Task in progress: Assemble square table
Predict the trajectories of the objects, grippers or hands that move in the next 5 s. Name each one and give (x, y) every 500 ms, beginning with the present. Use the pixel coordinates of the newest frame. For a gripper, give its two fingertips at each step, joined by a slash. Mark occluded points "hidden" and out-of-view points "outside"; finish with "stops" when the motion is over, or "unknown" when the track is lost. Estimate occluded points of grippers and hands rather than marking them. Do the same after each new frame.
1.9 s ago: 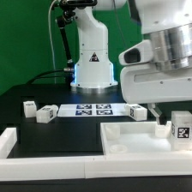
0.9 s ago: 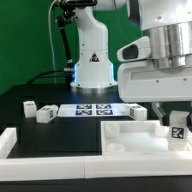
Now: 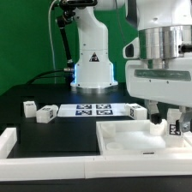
gripper: (159, 123)/(180, 129) (156, 108)/(183, 111) (155, 102)/(183, 104) (156, 96)/(186, 96) (157, 96)/outside (155, 101)/(189, 99) (152, 102)/(182, 99) (145, 108)/(169, 104) (143, 106)/(166, 102) (133, 101)/(156, 97) (131, 105)/(153, 103)

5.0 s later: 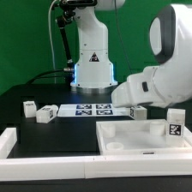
white table leg with tags: (136, 112) (136, 112) (136, 112) (135, 112) (135, 112) (131, 93) (127, 74) (127, 79) (129, 65) (110, 79) (111, 98)
gripper: (131, 105)/(153, 103) (131, 107)/(153, 105) (127, 108)/(149, 105) (126, 113)/(149, 110) (132, 112)/(142, 111) (131, 111)/(141, 110) (121, 72)/(133, 70) (122, 76)/(134, 75) (121, 59)/(136, 57) (106, 66)/(122, 66) (102, 89)/(118, 89)

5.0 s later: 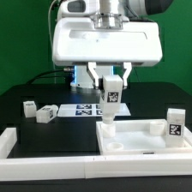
white table leg with tags: (111, 98) (97, 101) (96, 107) (102, 114) (109, 119) (116, 124) (115, 126) (114, 128) stops
gripper: (102, 89)/(118, 89) (101, 90)/(116, 90) (81, 98)/(97, 97) (91, 107)/(107, 106) (99, 110)/(115, 109) (107, 114)/(123, 113) (106, 120)/(122, 119) (97, 121)/(130, 120) (96, 122)/(132, 120) (103, 119)/(139, 114) (98, 122)/(134, 116)

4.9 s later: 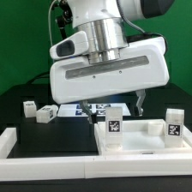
white square tabletop: (140, 138) (140, 138) (140, 138) (140, 138) (140, 138) (140, 139) (140, 139) (140, 139) (141, 139) (143, 140) (144, 140)
white table leg with tags: (174, 130) (174, 130) (174, 130) (175, 129) (177, 128) (177, 129) (177, 129) (177, 129) (178, 130) (179, 131) (179, 131)
white table leg with tags: (114, 128) (112, 129) (111, 129) (113, 129) (118, 129) (117, 131) stops
gripper: (97, 122)/(134, 116) (95, 122)/(131, 117) (99, 122)/(122, 120) (105, 121)/(119, 121) (115, 121)/(122, 124) (119, 121)/(123, 125) (111, 121)/(136, 123) (105, 123)/(140, 121) (110, 123)/(133, 122) (115, 123)/(123, 125) (118, 123)/(122, 126)

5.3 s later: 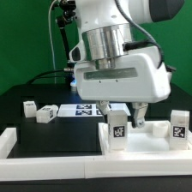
gripper: (112, 123)/(135, 126) (102, 126)/(137, 124) (104, 127)/(134, 123) (112, 125)/(128, 125) (117, 125)/(125, 128) (118, 125)/(122, 128) (104, 125)/(131, 127) (98, 127)/(134, 123) (108, 126)/(124, 125) (112, 125)/(122, 127) (122, 125)/(120, 129)

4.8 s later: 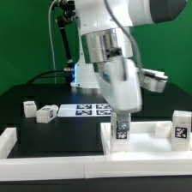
gripper: (121, 125)/(122, 129) (122, 126)/(120, 130) (117, 124)/(135, 129) (106, 126)/(140, 126) (112, 126)/(132, 127) (115, 125)/(125, 128) (124, 123)/(123, 130) (125, 120)/(121, 133) (134, 94)/(133, 103) (137, 94)/(136, 103) (139, 99)/(139, 104)

